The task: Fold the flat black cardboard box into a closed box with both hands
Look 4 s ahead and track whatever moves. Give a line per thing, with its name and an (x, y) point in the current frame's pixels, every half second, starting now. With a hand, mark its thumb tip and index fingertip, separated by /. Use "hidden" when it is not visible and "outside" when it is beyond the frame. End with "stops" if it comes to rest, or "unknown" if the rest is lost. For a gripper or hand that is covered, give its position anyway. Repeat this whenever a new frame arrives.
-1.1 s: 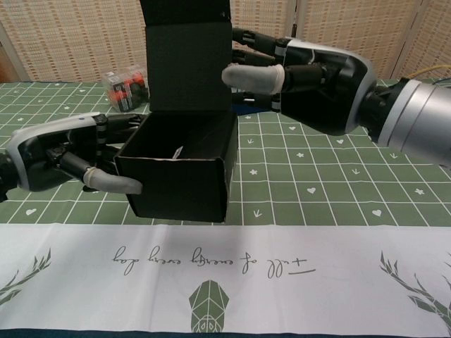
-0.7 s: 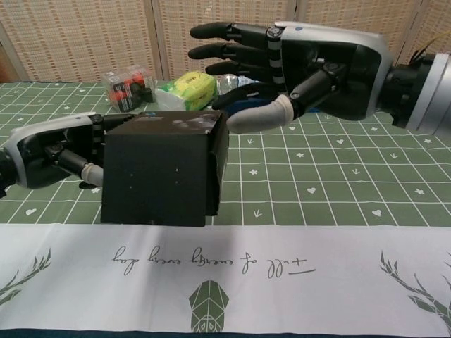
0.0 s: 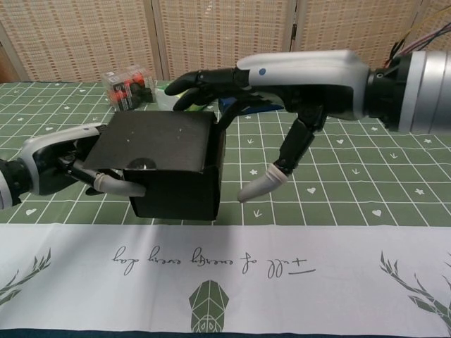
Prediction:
black cardboard box: (168, 162) (178, 183) (185, 186) (194, 192) (199, 198) (200, 198) (198, 193) stops
left robot hand: (144, 191)/(135, 127) (156, 205)/(149, 143) (163, 210)/(155, 150) (168, 221)/(162, 157) (152, 231)/(159, 162) (132, 223)/(148, 154) (122, 203)/(135, 135) (102, 180)/(113, 107) (30, 156)/(40, 73)
right robot hand: (240, 198)/(166, 92) (230, 204)/(161, 109) (223, 204)/(154, 117) (221, 206)/(157, 127) (229, 211)/(169, 144) (231, 210)/(180, 154) (226, 201)/(185, 154) (249, 172)/(213, 130) (386, 124)/(358, 71)

